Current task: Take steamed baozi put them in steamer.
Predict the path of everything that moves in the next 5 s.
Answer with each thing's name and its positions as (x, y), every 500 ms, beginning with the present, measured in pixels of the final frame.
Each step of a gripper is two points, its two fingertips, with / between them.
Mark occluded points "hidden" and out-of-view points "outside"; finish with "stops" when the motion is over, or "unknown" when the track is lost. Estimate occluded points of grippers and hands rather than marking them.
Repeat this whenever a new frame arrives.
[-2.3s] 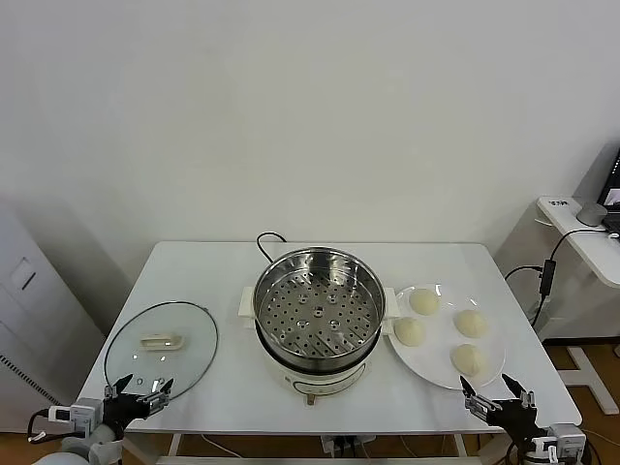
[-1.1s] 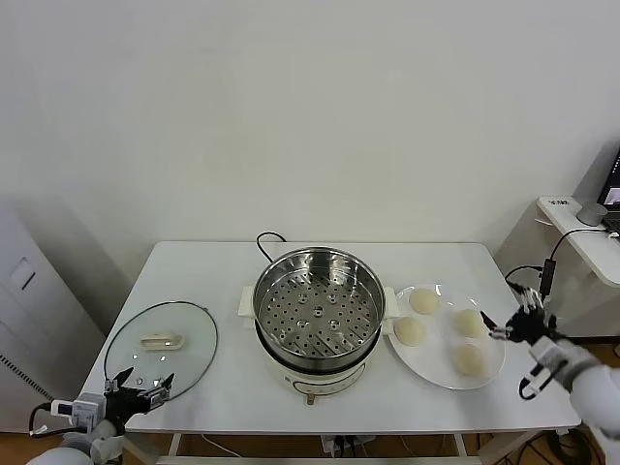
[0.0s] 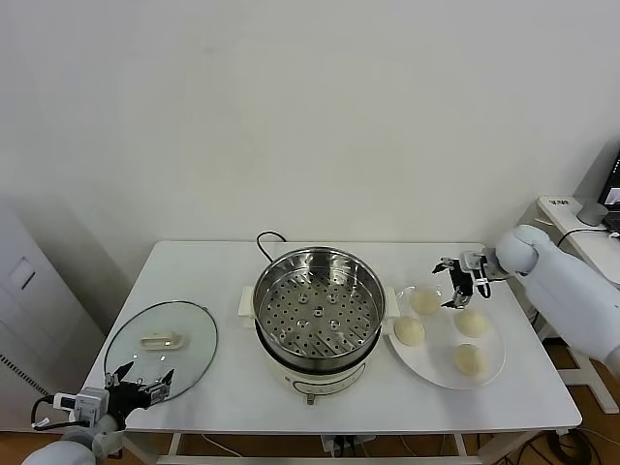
white baozi: (424, 301) (424, 301) (423, 301) (421, 288) (399, 249) (365, 239) (335, 259) (316, 275) (315, 282) stops
robot's right gripper: (439, 267)/(447, 298) (429, 276)/(440, 305) (427, 283)/(434, 305) (428, 272)/(434, 286) (390, 217)/(400, 231) (334, 225)/(351, 234) (317, 257)/(335, 261) (314, 276)/(332, 279) (308, 274)/(340, 280) (329, 242)/(364, 254) (386, 238)/(416, 264)

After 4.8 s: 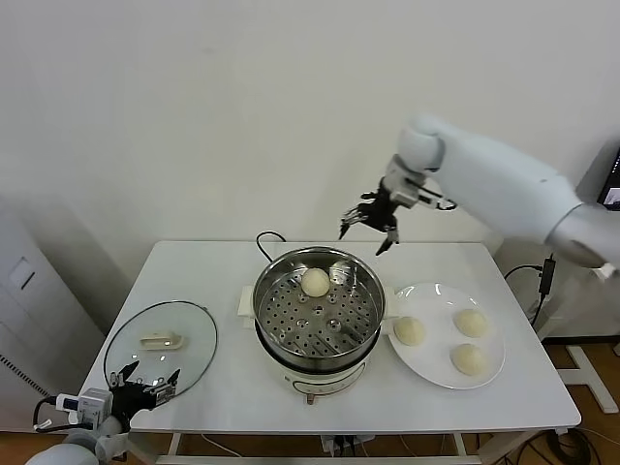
white baozi: (409, 331) (409, 331) (409, 331) (409, 331) (409, 331) (406, 321) (396, 278) (366, 260) (307, 278) (297, 292) (287, 305)
robot's right gripper: (361, 235)/(395, 255) (411, 253)/(434, 283) (417, 284)/(433, 315) (412, 301)/(427, 332) (411, 314)/(419, 334) (421, 299)/(428, 315) (418, 247)/(425, 264) (351, 243)/(355, 261) (310, 269)/(311, 287) (295, 287)/(296, 305) (294, 284)/(296, 313)

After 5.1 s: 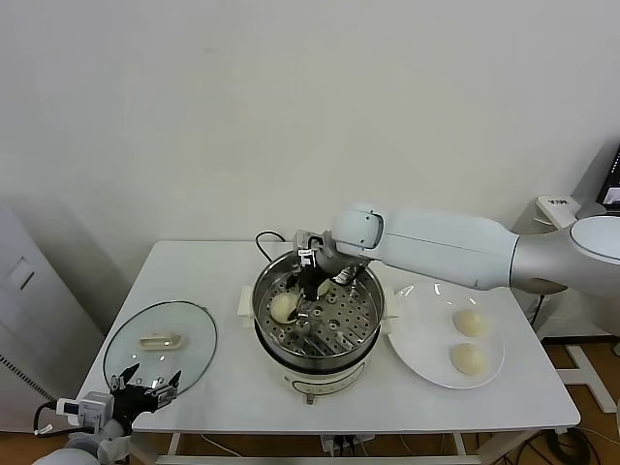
white baozi: (469, 359) (469, 359) (469, 359) (469, 359) (469, 359) (468, 359) (455, 321) (419, 303) (371, 315) (323, 328) (317, 338)
robot's right gripper: (297, 278)/(299, 311) (362, 257)/(373, 292) (448, 285)/(466, 320) (467, 314)/(487, 348) (467, 328)/(485, 360) (470, 343)/(481, 363) (462, 306)/(472, 324) (395, 242)/(408, 259) (322, 267)/(343, 278) (309, 322)/(332, 325) (313, 343)/(336, 342)

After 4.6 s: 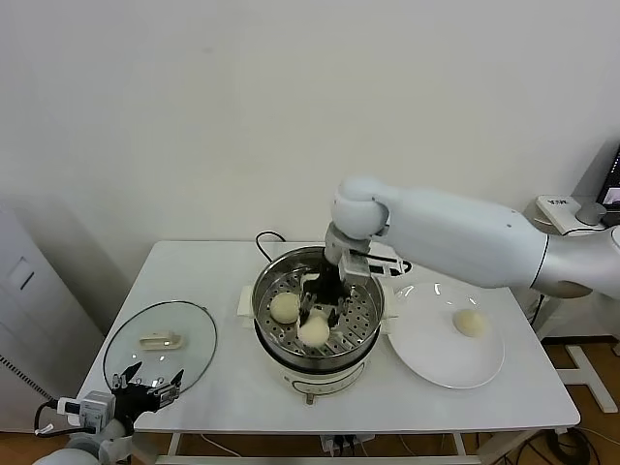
white baozi: (470, 323) (470, 323) (470, 323) (470, 323) (470, 323) (470, 323) (470, 323) (469, 322) (458, 309) (431, 277) (405, 278)
robot's right gripper: (311, 328)/(334, 330) (312, 344)/(338, 341) (311, 305)/(350, 310) (392, 235)/(423, 260) (466, 252)/(489, 283) (479, 280)/(499, 310) (475, 297)/(493, 328) (473, 305)/(483, 324) (473, 299)/(479, 313) (440, 260)/(445, 275) (389, 245)/(392, 261)

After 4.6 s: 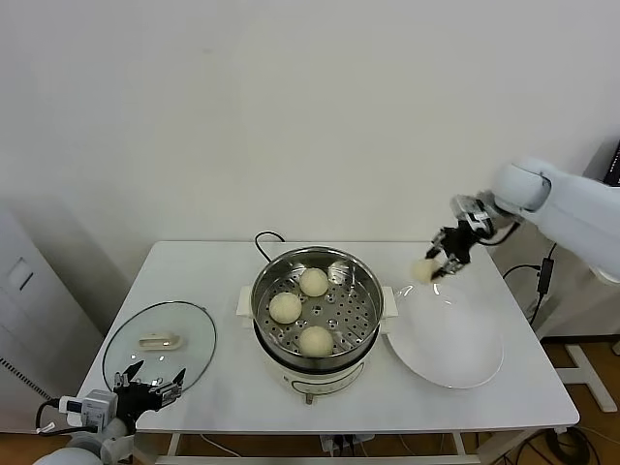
white baozi: (425, 270) (400, 280) (374, 290) (349, 299) (350, 304) (350, 308) stops
robot's left gripper: (161, 345)/(201, 353) (163, 344)/(203, 352) (162, 343)/(202, 350) (162, 343)/(201, 350) (161, 344)/(201, 351) (158, 340)/(198, 345) (157, 329)/(198, 333) (145, 308)/(186, 314) (127, 294)/(164, 313) (150, 298)/(169, 323) (161, 302)/(171, 325)
robot's right gripper: (430, 254)/(435, 270) (380, 247)/(382, 263) (359, 267)/(360, 283) (358, 285)/(359, 302) (358, 277)/(358, 311) (356, 228)/(346, 259) (393, 188)/(367, 210) (457, 215)/(423, 225) (490, 272)/(454, 275) (501, 293)/(465, 293) (502, 300)/(466, 300)

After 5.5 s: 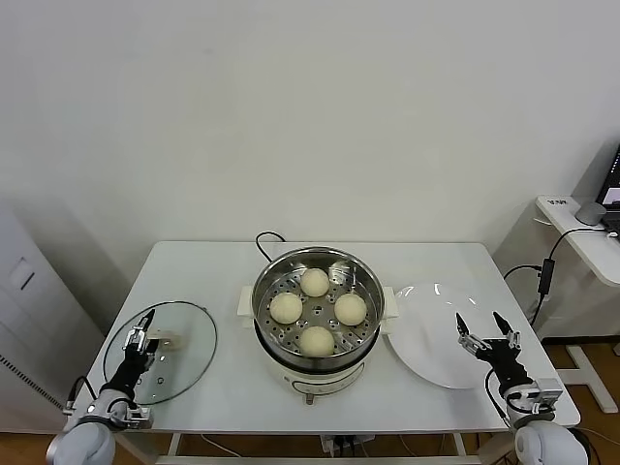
glass lid with cream handle: (161, 352) (157, 348) (140, 309) (160, 279) (217, 279) (273, 287) (314, 296) (315, 299) (316, 301) stops
robot's left gripper: (166, 294)/(173, 316) (170, 297)/(173, 306) (153, 264)/(154, 266) (171, 226)/(172, 228) (228, 230)/(228, 232) (284, 235)/(285, 238) (326, 245)/(326, 247) (335, 251)/(335, 253) (332, 252)/(332, 254) (331, 257)/(331, 259) (334, 258)/(342, 280)
robot's right gripper: (507, 304)/(470, 304) (508, 303)/(472, 303) (513, 299)/(476, 299) (512, 294)/(474, 295) (506, 291)/(469, 292) (503, 293)/(467, 294) (500, 294)/(464, 295) (501, 295)/(465, 296) (502, 296)/(466, 298) (509, 296)/(473, 297) (511, 294)/(475, 295)

